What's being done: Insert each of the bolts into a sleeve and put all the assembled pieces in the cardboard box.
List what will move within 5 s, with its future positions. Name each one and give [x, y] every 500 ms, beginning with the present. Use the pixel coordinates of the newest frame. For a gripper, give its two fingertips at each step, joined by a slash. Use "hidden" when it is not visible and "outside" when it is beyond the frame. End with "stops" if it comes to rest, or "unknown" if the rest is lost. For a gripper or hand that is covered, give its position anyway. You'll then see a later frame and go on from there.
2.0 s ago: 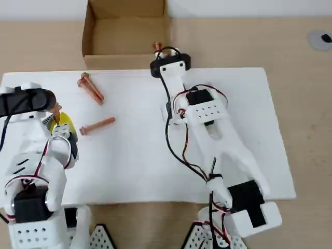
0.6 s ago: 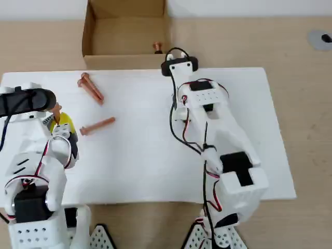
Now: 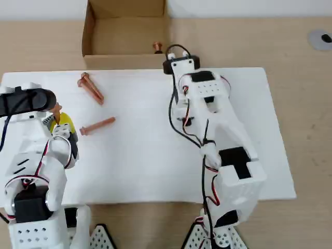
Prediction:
copper bolt: [57, 117] [57, 117] [57, 116] [61, 113] [70, 111] [86, 114] [95, 117] [107, 117] [119, 119] [121, 119] [124, 120]
black sleeve: [187, 119] hidden [184, 100] [172, 107] [154, 119] [146, 123] [144, 125] [137, 131] [132, 135] stops
left gripper: [53, 114]/[61, 113] [53, 114]/[61, 113] [53, 113]/[61, 111] [57, 110]/[66, 108] [65, 107]/[74, 106] [76, 109]/[89, 107] [82, 113]/[99, 109] [94, 111]/[110, 108] [105, 112]/[122, 109] [108, 112]/[124, 111] [112, 113]/[127, 112]
right gripper: [182, 120]/[192, 118] [175, 92]/[186, 90] [174, 94]/[186, 91] [165, 109]/[178, 105] [147, 119]/[158, 112] [139, 123]/[151, 115] [137, 125]/[149, 117] [130, 132]/[141, 122] [126, 136]/[135, 126] stops

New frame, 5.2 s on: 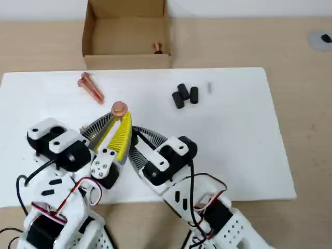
copper bolt: [125, 120] [125, 117] [124, 115] [123, 118] [122, 120] [122, 121] [123, 122] [124, 124] [126, 128] [132, 136] [138, 134]
left gripper: [113, 113]/[128, 112] [114, 109]/[128, 107] [113, 107]/[128, 105] [110, 110]/[125, 107] [109, 112]/[125, 110] [109, 112]/[125, 110] [110, 113]/[126, 112] [111, 116]/[127, 114] [115, 122]/[129, 121] [121, 131]/[134, 132] [117, 136]/[137, 140]
right gripper: [127, 137]/[136, 127] [127, 137]/[136, 126] [127, 137]/[136, 126] [126, 138]/[135, 127] [126, 138]/[136, 127] [127, 137]/[136, 126] [126, 137]/[136, 126] [126, 137]/[136, 127] [126, 137]/[136, 127] [127, 137]/[137, 127] [130, 133]/[143, 123]

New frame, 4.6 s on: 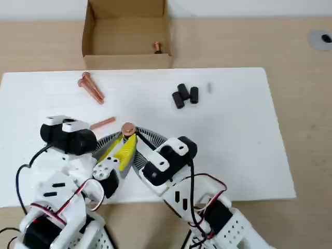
copper bolt: [132, 137] [139, 133] [161, 112] hidden hidden hidden hidden hidden [138, 48] [133, 46] [135, 50]
black sleeve: [132, 136] [139, 133] [161, 112] hidden hidden hidden hidden hidden [139, 48] [134, 45] hidden
left gripper: [122, 133]/[135, 134] [117, 137]/[137, 141] [83, 126]/[102, 125] [75, 127]/[90, 126] [66, 129]/[79, 128] [58, 131]/[67, 129] [59, 132]/[69, 131] [61, 134]/[70, 133] [61, 135]/[70, 133] [61, 135]/[70, 133] [62, 138]/[71, 137]
right gripper: [127, 137]/[137, 127] [131, 132]/[144, 122] [154, 109]/[168, 102] [151, 83]/[164, 77] [148, 58]/[160, 53] [145, 32]/[156, 29] [148, 38]/[159, 35] [151, 43]/[163, 40] [151, 46]/[168, 42] [153, 44]/[173, 39] [155, 44]/[175, 39]

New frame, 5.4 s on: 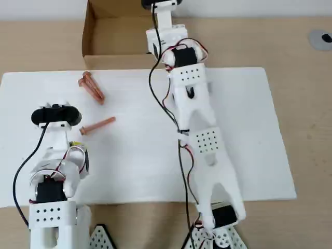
right gripper: [157, 46]/[176, 41] [160, 50]/[181, 46] [169, 60]/[189, 57] [171, 76]/[191, 71] [173, 92]/[193, 85] [172, 102]/[192, 93] [169, 100]/[188, 91] [175, 101]/[194, 92] [176, 104]/[194, 96] [174, 103]/[191, 95] [174, 103]/[187, 96]

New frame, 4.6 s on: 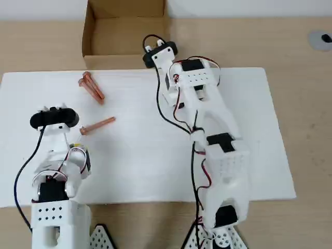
black sleeve: [179, 101] [179, 101] [178, 102] [178, 102] hidden [140, 77] [169, 105] [186, 123] [185, 123] stops
left gripper: [64, 145]/[74, 144] [64, 145]/[74, 144] [64, 145]/[74, 144] [62, 143]/[72, 142] [51, 135]/[61, 131] [36, 120]/[49, 108] [53, 111]/[60, 95] [65, 110]/[70, 91] [73, 121]/[77, 101] [81, 132]/[83, 111] [86, 135]/[88, 115]
right gripper: [174, 102]/[190, 94] [173, 103]/[186, 97] [173, 104]/[184, 99] [170, 100]/[180, 95] [149, 80]/[160, 74] [135, 81]/[146, 75] [164, 109]/[176, 103] [181, 126]/[193, 121] [180, 127]/[192, 121] stops

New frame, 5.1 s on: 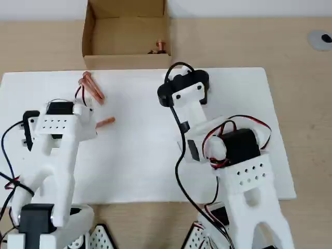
copper bolt: [97, 126] [97, 126] [97, 126] [98, 127] [99, 128] [84, 118] [68, 108] [59, 107] [59, 98] [87, 112] [99, 108]
black sleeve: [184, 125] [184, 125] [184, 125] [184, 125] [184, 125] hidden hidden [170, 110] [141, 129] [141, 125] [133, 130]
left gripper: [86, 135]/[88, 115] [84, 137]/[85, 121] [86, 136]/[86, 123] [86, 135]/[87, 124] [87, 133]/[88, 125] [71, 120]/[74, 112] [55, 107]/[60, 100] [47, 97]/[57, 92] [43, 86]/[59, 80] [72, 101]/[88, 98] [84, 98]/[100, 94]
right gripper: [179, 128]/[190, 122] [179, 128]/[190, 122] [179, 128]/[190, 122] [179, 128]/[190, 122] [179, 128]/[190, 122] [177, 118]/[189, 112] [175, 107]/[188, 102] [163, 115]/[178, 108] [135, 132]/[147, 123] [134, 129]/[147, 121] [126, 134]/[140, 126]

